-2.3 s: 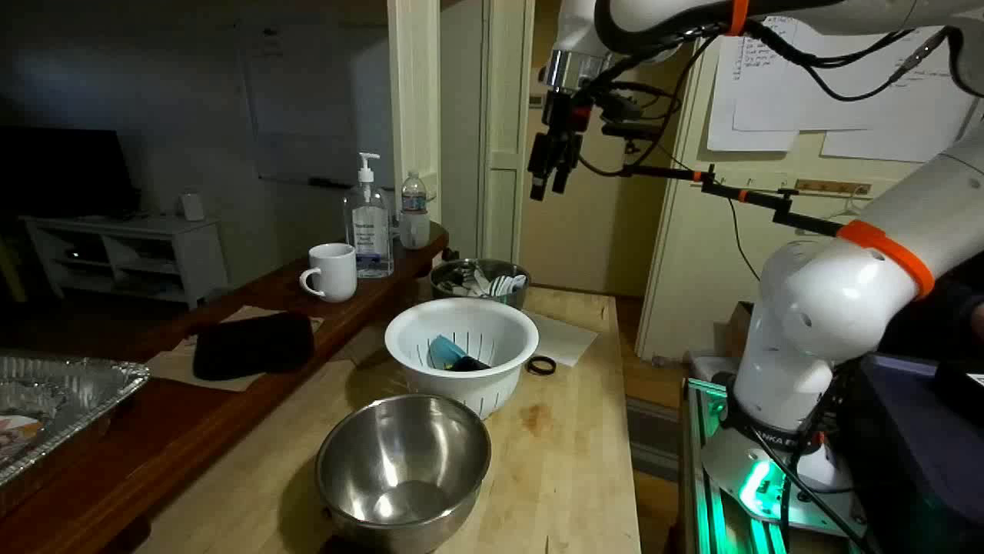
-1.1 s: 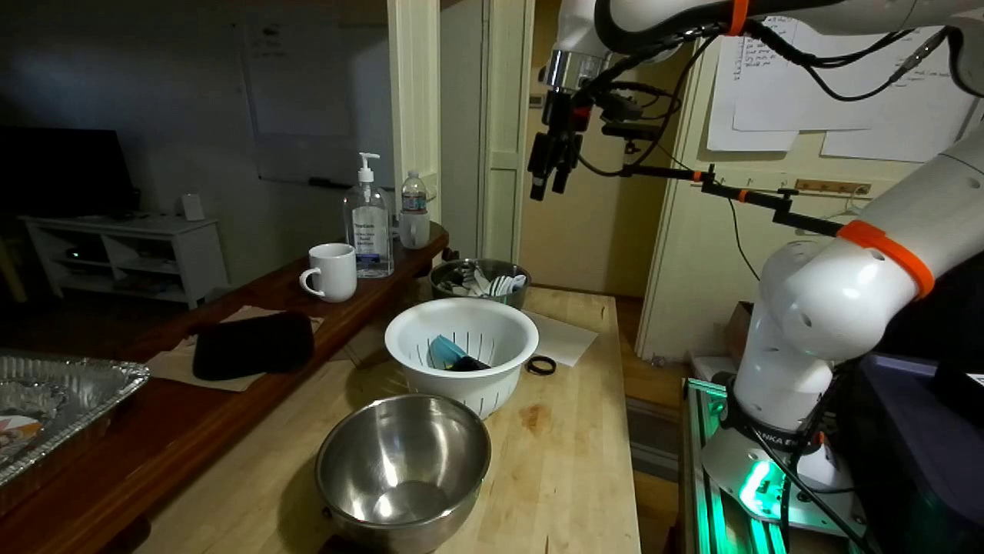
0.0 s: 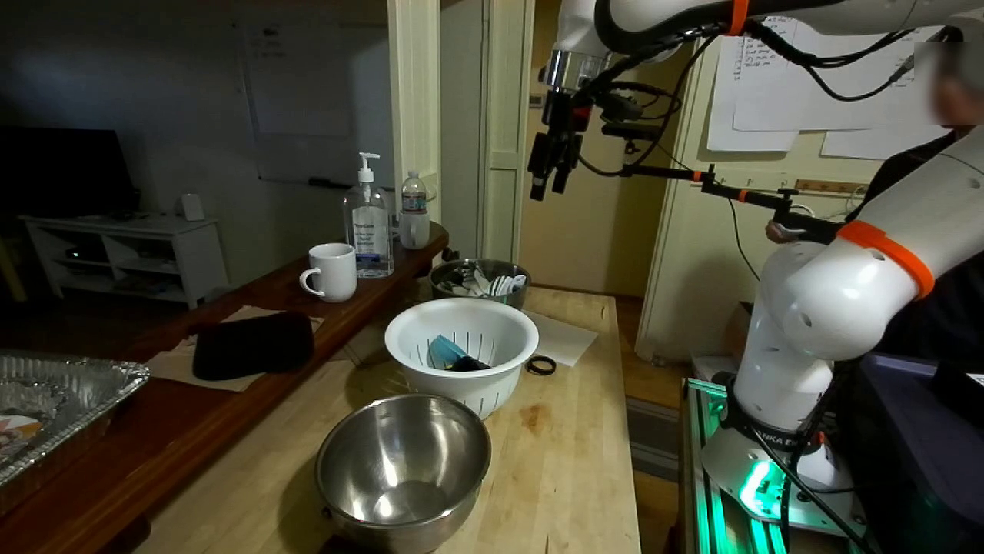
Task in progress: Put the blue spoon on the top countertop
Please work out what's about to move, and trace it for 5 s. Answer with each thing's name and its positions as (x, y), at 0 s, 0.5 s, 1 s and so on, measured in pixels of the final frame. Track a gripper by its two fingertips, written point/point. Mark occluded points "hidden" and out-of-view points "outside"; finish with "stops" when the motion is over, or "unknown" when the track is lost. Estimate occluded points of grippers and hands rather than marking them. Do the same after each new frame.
gripper: (557, 193)/(538, 200) (557, 193)/(538, 200) (557, 193)/(538, 200) (497, 192)/(486, 207) (418, 208)/(418, 229) (390, 232)/(399, 257) (281, 362)/(310, 409) (203, 467)/(262, 501) (198, 486)/(263, 516) outside outside

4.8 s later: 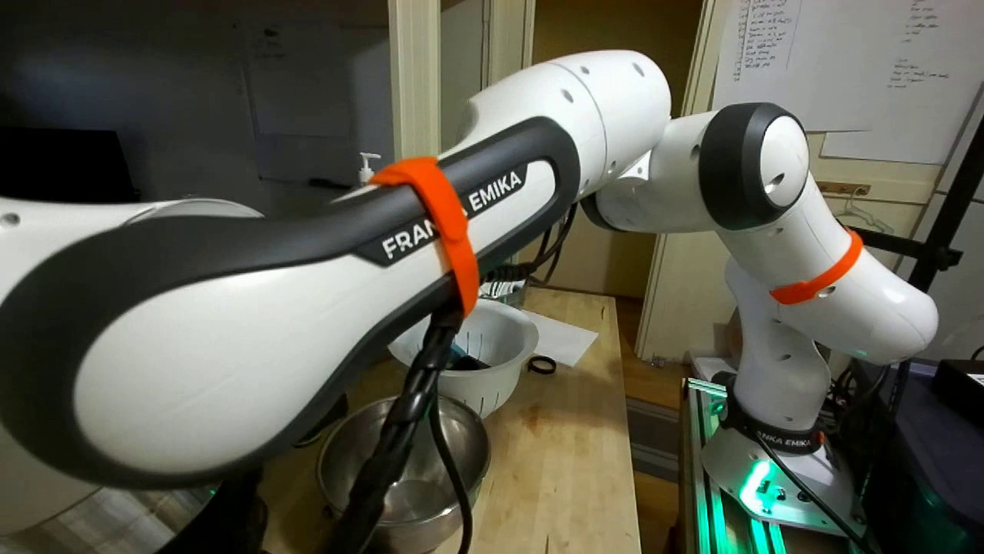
gripper: outside outside (330, 544)/outside (343, 512)/(401, 546) (331, 503)/(381, 542) (315, 523)/outside (313, 536)/outside (304, 538)/outside (270, 551)/outside (291, 549)/outside (295, 533)/outside

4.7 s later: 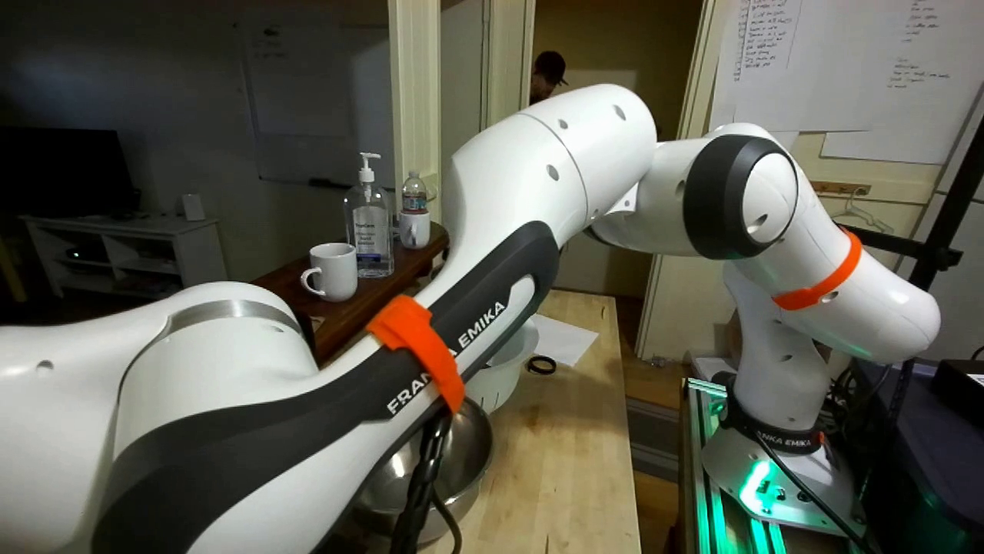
gripper: (293, 543)/outside (295, 534)/outside (293, 529)/outside (296, 520)/outside (306, 538)/outside (315, 544)/outside (338, 552)/outside (344, 546)/outside (343, 542)/outside outside outside

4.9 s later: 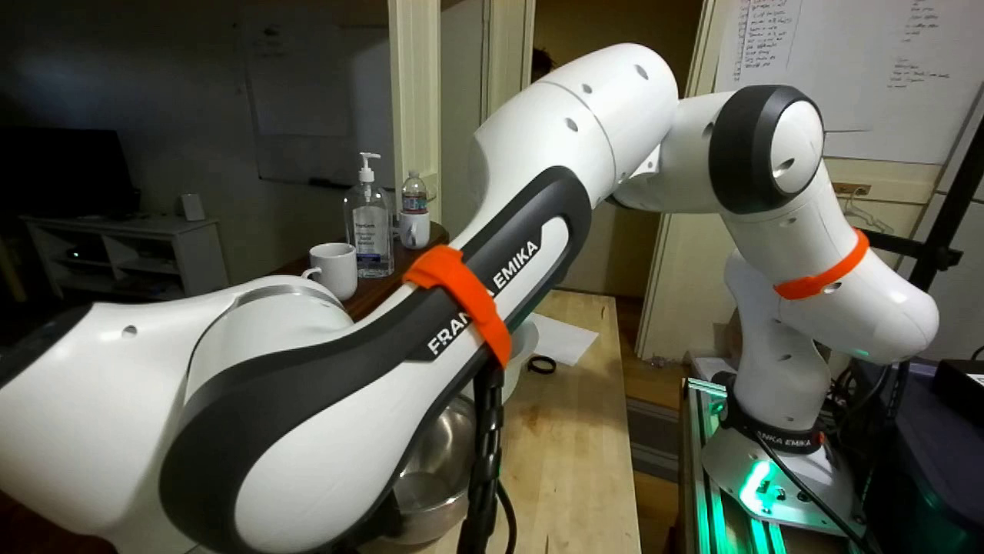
gripper: outside outside outside outside (359, 552)/outside (357, 542)/outside (354, 529)/outside (348, 540)/outside (337, 550)/outside outside outside

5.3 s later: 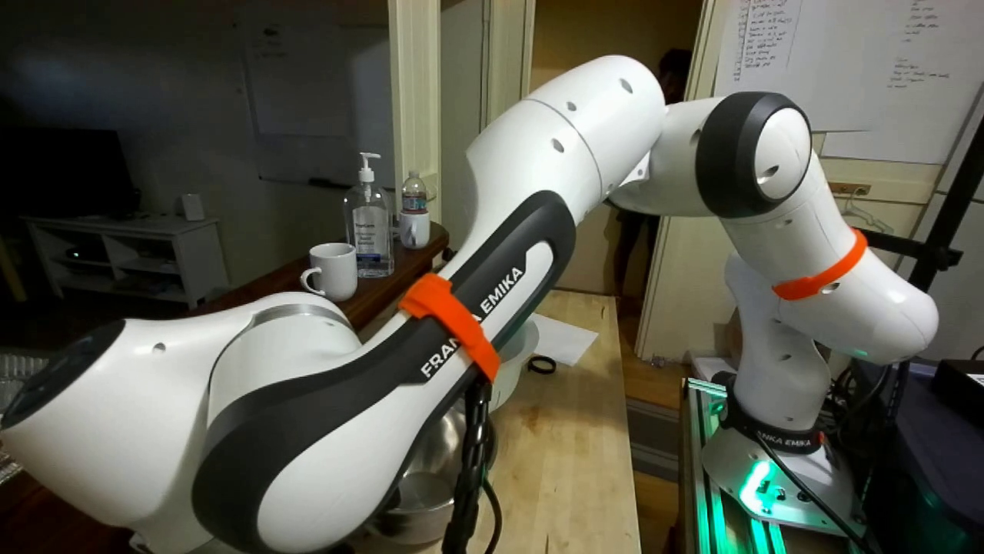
blue spoon with black grip block: hidden hidden hidden hidden hidden hidden hidden hidden (423, 542) (426, 531) (430, 511)
gripper: outside outside outside outside outside outside (381, 526)/outside (458, 472)/(471, 529) (492, 451)/(506, 507) (499, 417)/(514, 471) (506, 390)/(523, 444)

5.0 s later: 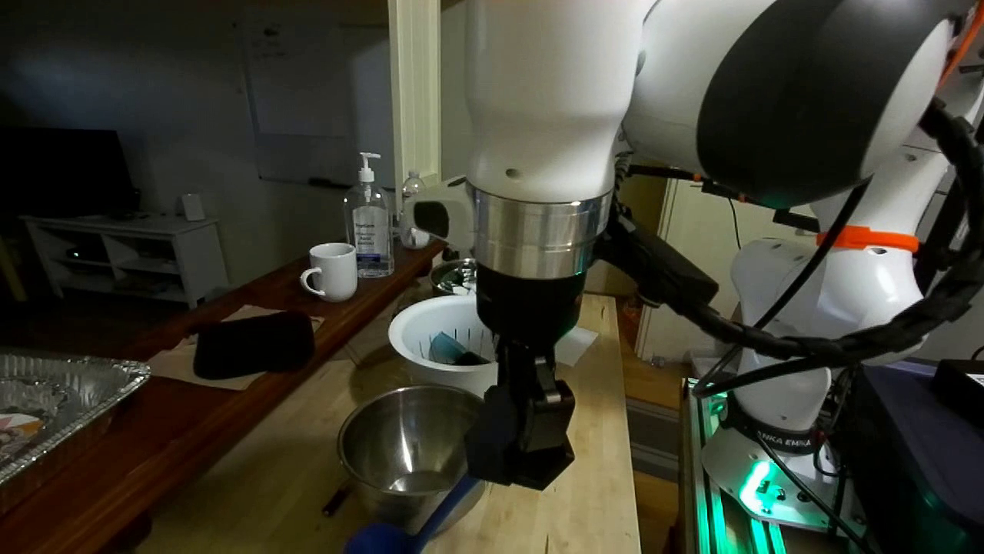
blue spoon with black grip block: (430, 511) (421, 473) (414, 432) (401, 418) (346, 412) (378, 387) (424, 363) (447, 355) (433, 305) (397, 257) (371, 243)
steel mixing bowl: (418, 460) (419, 458) (426, 448) (420, 447) (398, 460) stops
gripper: (506, 390)/(523, 444) (514, 359)/(534, 413) (504, 316)/(522, 369) (482, 302)/(505, 352) (430, 288)/(462, 337) (454, 271)/(487, 318) (511, 271)/(539, 316) (524, 275)/(549, 315) (514, 241)/(533, 279) (477, 175)/(490, 214) (456, 175)/(471, 213)

